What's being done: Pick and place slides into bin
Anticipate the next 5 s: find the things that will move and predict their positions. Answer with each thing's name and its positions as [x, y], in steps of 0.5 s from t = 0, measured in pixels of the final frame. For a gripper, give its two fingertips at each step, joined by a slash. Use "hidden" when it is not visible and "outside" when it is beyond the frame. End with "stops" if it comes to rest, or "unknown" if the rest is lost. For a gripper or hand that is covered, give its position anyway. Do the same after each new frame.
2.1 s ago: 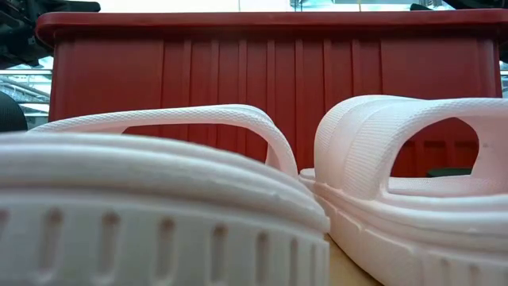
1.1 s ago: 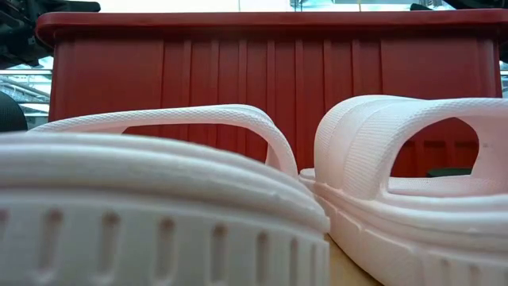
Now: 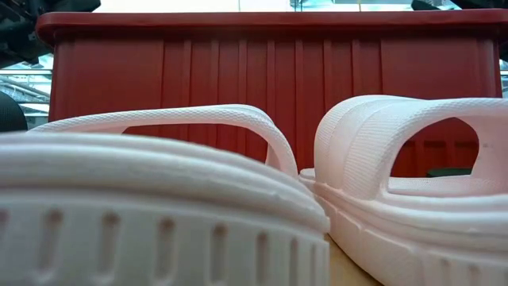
left gripper: [100, 3]/[100, 21] [90, 0]/[113, 10] [71, 5]/[107, 5] [60, 2]/[100, 2] outside outside outside outside outside outside outside
right gripper: [412, 3]/[449, 0] [414, 2]/[454, 0] [423, 2]/[459, 0] [429, 1]/[462, 0] outside outside outside outside outside outside outside

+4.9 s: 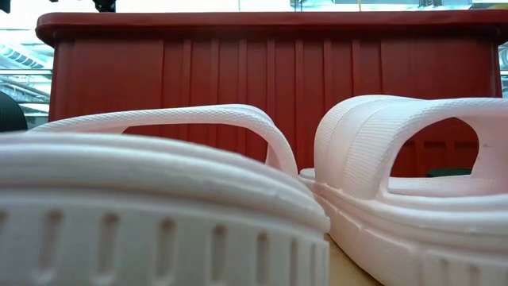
dark green slide: hidden hidden hidden hidden hidden hidden hidden [495, 7] [477, 9] [433, 3] [374, 6]

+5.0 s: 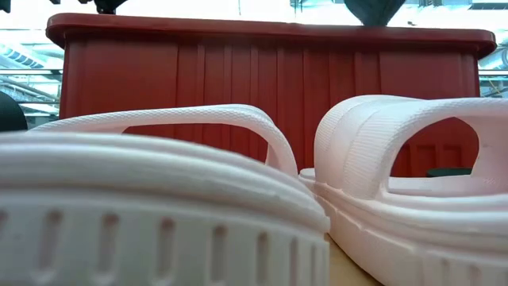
red plastic bin: [270, 114] [270, 114] [270, 114] [270, 114] [270, 114] [270, 114] [272, 113] [280, 108] stops
dark green slide: [374, 6] [329, 19] hidden hidden hidden hidden hidden hidden hidden hidden hidden
right gripper: outside [319, 11]/[335, 11] [313, 46]/[329, 46] [307, 84]/[323, 84] [303, 114]/[319, 114] [302, 133]/[318, 133] [305, 137]/[323, 137] [321, 132]/[340, 132] [321, 130]/[352, 130] [313, 129]/[364, 129] [305, 118]/[364, 118]

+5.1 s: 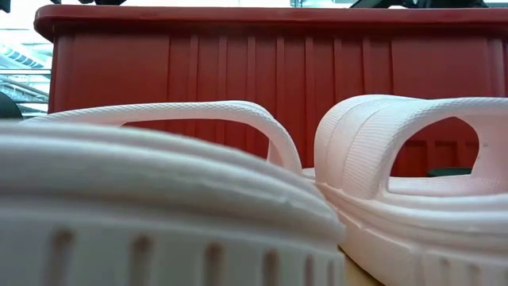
right gripper: [303, 113]/[362, 113] [291, 86]/[350, 86] [278, 52]/[336, 52] [282, 27]/[326, 27] [281, 9]/[305, 11] [292, 3]/[303, 6] outside [386, 7]/[394, 8] [387, 29]/[396, 29] [371, 44]/[378, 45] [325, 5]/[331, 7]

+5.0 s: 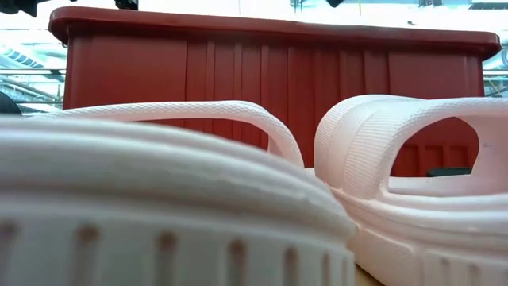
dark green slide: [465, 181] [465, 181] [465, 181] [465, 181] [465, 181] [465, 181] [465, 181] [465, 181] [468, 173] [471, 103] [435, 25]
right gripper: [330, 4]/[336, 6] [253, 13]/[260, 19] [235, 28]/[240, 33] outside outside outside [468, 99]/[505, 111] [486, 143]/[506, 167] [487, 151]/[500, 165] [479, 83]/[494, 97] [452, 12]/[468, 24]

